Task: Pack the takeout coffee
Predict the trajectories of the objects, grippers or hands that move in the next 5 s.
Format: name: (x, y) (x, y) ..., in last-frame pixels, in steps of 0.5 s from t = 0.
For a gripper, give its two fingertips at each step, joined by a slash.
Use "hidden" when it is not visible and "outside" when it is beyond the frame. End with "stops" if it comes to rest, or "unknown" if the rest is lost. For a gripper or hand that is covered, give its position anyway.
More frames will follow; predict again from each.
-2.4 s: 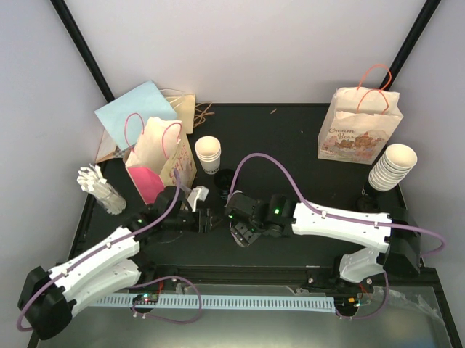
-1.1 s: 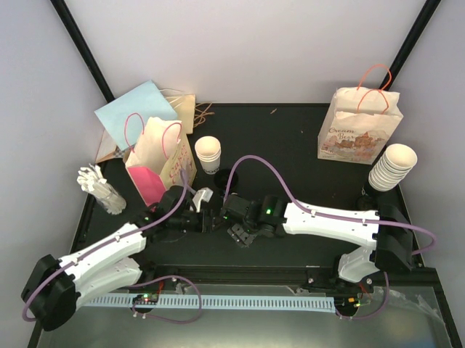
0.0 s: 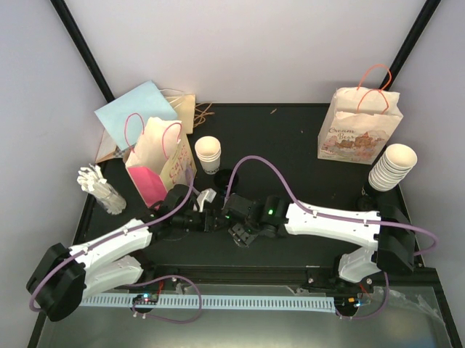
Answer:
left gripper: (230, 218)/(228, 225) (229, 218)/(227, 225) (232, 219)/(230, 227) (234, 219)/(232, 227) (235, 217)/(233, 226) (234, 213)/(232, 221) (235, 212)/(231, 220) (241, 217)/(233, 226) (247, 223)/(235, 232) (251, 226)/(236, 236) (251, 226)/(236, 236)
right gripper: (233, 228)/(248, 239) (233, 228)/(248, 239) (233, 228)/(248, 239) (233, 228)/(248, 239) (233, 228)/(247, 239) (242, 223)/(253, 236) (254, 218)/(261, 231) (256, 220)/(261, 231) (257, 222)/(262, 232) stops

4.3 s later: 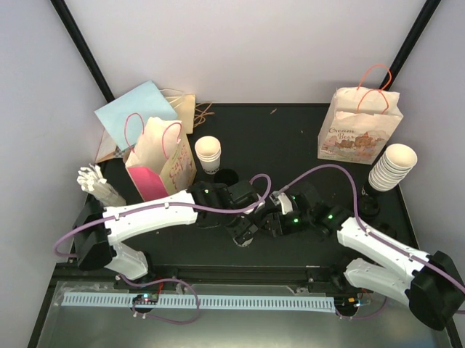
right gripper: (258, 223)/(262, 232) (257, 224)/(262, 233) (257, 224)/(261, 233) (256, 225)/(260, 233) (255, 224)/(258, 232) (254, 222)/(257, 230) (254, 219)/(257, 228) stops

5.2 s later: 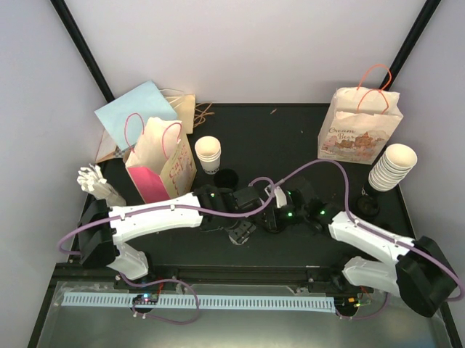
left gripper: (248, 225)/(234, 235) (248, 224)/(235, 235) (247, 222)/(234, 233) (236, 219)/(227, 230) (223, 216)/(219, 227) (219, 215)/(216, 225) (220, 211)/(217, 220) (222, 211)/(219, 220) (221, 212)/(219, 220) (221, 215)/(219, 222) (221, 216)/(218, 224)
right gripper: (254, 217)/(256, 225) (261, 219)/(264, 228) (263, 229)/(266, 237) (261, 228)/(264, 235) (257, 223)/(260, 230) (251, 226)/(254, 233) (251, 224)/(255, 231) (251, 222)/(253, 229) (249, 221)/(252, 228) (248, 216)/(251, 223) (244, 210)/(247, 218)

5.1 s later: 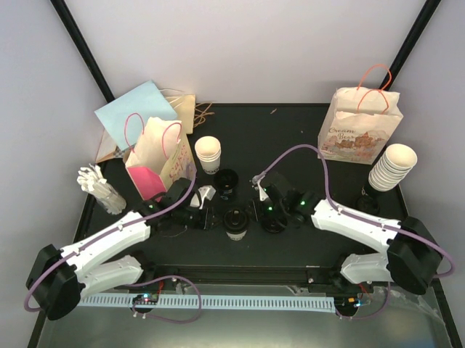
right gripper: (243, 209)/(246, 216) (238, 202)/(241, 210) (244, 202)/(247, 210) (249, 213)/(253, 220) (249, 219)/(252, 226) stops

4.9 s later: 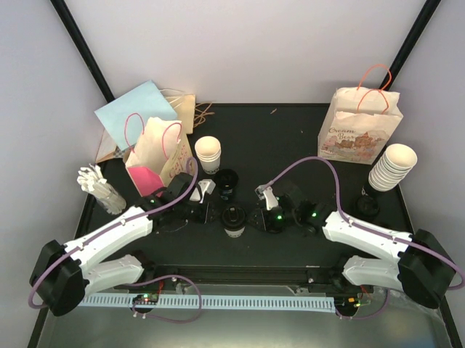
coffee cup with black lid: (234, 221) (234, 221) (233, 221) (229, 220) (226, 219) stops
left gripper: (221, 210)/(219, 218) (221, 210)/(219, 218) (221, 209)/(219, 217) (219, 208)/(217, 216) (219, 207)/(216, 217) (220, 210)/(216, 219) (220, 210)/(217, 220) (222, 212)/(219, 223) (227, 219)/(220, 232) (234, 215)/(222, 227) (235, 213)/(220, 224)
right gripper: (246, 218)/(250, 225) (247, 218)/(250, 225) (248, 216)/(251, 223) (253, 210)/(257, 218) (260, 221)/(267, 233) (259, 225)/(267, 238) (262, 218)/(269, 233) (259, 210)/(265, 226) (256, 205)/(261, 219) stops

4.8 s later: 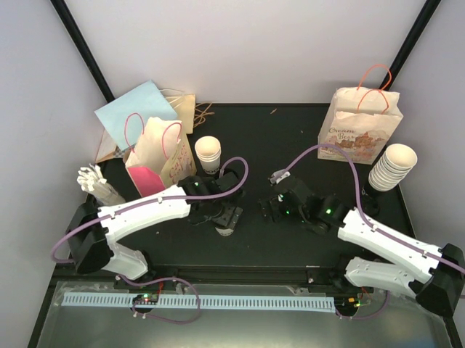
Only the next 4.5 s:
coffee cup with black lid: (225, 219) (223, 218) (227, 216) (231, 214) (233, 214) (235, 216) (236, 219) stops
left gripper: (235, 214)/(220, 225) (234, 211)/(219, 222) (236, 207)/(222, 219) (237, 201)/(222, 216) (237, 199)/(222, 214) (241, 204)/(225, 217) (245, 208)/(228, 220) (249, 211)/(233, 222) (241, 194)/(231, 209) (227, 176)/(225, 189)
right gripper: (258, 202)/(263, 217) (258, 203)/(263, 219) (256, 209)/(261, 223) (255, 219)/(265, 234) (255, 225)/(270, 242) (261, 212)/(271, 230) (267, 200)/(273, 217) (270, 198)/(274, 215) (261, 193)/(265, 209) (253, 187)/(257, 203)

